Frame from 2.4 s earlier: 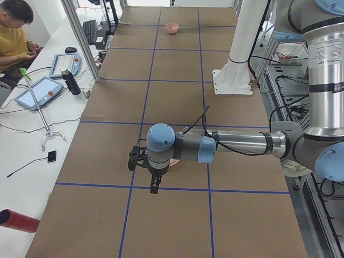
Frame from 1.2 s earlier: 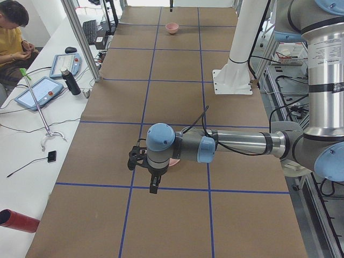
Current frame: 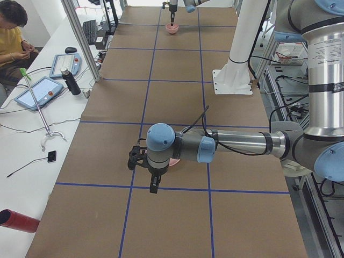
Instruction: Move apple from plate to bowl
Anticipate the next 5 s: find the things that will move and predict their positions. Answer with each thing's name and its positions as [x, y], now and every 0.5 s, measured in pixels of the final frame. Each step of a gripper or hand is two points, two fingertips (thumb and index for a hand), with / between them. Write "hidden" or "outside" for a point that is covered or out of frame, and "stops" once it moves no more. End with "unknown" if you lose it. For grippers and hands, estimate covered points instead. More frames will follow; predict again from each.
pink bowl: [172, 28] [165, 30] [160, 34] [164, 51] [168, 68] [171, 75] stops
robot's left gripper: [154, 189]/[159, 170] [155, 189]/[159, 170] [155, 189]/[159, 169] [155, 189]/[159, 169] [155, 189]/[159, 170] [155, 189]/[159, 170] [155, 190]/[159, 170] [145, 183]/[152, 164] [140, 173]/[149, 155] [146, 156]/[153, 140] [155, 153]/[158, 139]
robot's right gripper: [172, 28]/[172, 26] [168, 27]/[168, 27] [159, 32]/[160, 32] [161, 47]/[161, 47] [168, 64]/[168, 64] [171, 72]/[171, 72] [171, 73]/[171, 71] [157, 56]/[159, 52] [147, 29]/[148, 25] [157, 14]/[156, 10] [167, 11]/[165, 7]

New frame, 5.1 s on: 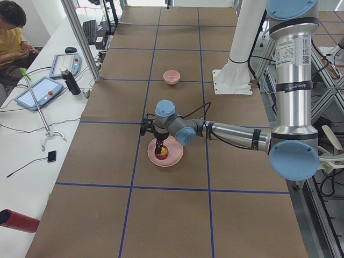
red-yellow apple: [162, 153] [162, 153] [162, 153] [162, 150] [161, 145] [161, 140] [158, 115] [158, 92] [163, 85] [168, 78] [171, 75]
hand on the left: [26, 51]/[29, 52] [26, 50]/[29, 52] [25, 50]/[29, 52] [27, 50]/[30, 52] [29, 49]/[32, 52] [31, 49]/[34, 52] [28, 58]/[31, 63] [27, 64]/[29, 70] [30, 60]/[33, 64] [34, 56]/[37, 58] [35, 54]/[39, 55]
hand on the right: [28, 48]/[31, 50] [28, 49]/[32, 50] [28, 49]/[32, 51] [30, 49]/[34, 51] [33, 49]/[37, 51] [36, 49]/[40, 51] [39, 49]/[42, 50] [40, 48]/[42, 50] [39, 49]/[42, 51] stops
robot's left gripper: [158, 153]/[161, 139] [160, 156]/[164, 143] [158, 158]/[162, 145] [158, 160]/[162, 147] [159, 160]/[163, 148] [159, 155]/[163, 144] [154, 121]/[157, 111] [159, 85]/[160, 77] [167, 76]/[167, 69] [169, 79]/[169, 72] [172, 79]/[172, 73]

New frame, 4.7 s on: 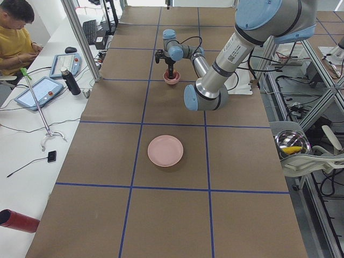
robot's left gripper: [171, 79]/[171, 72] [172, 80]/[173, 72] [172, 77]/[172, 68] [164, 85]/[167, 76] [144, 118]/[150, 107] [145, 173]/[152, 156] [154, 195]/[160, 176] [152, 193]/[159, 174] stops

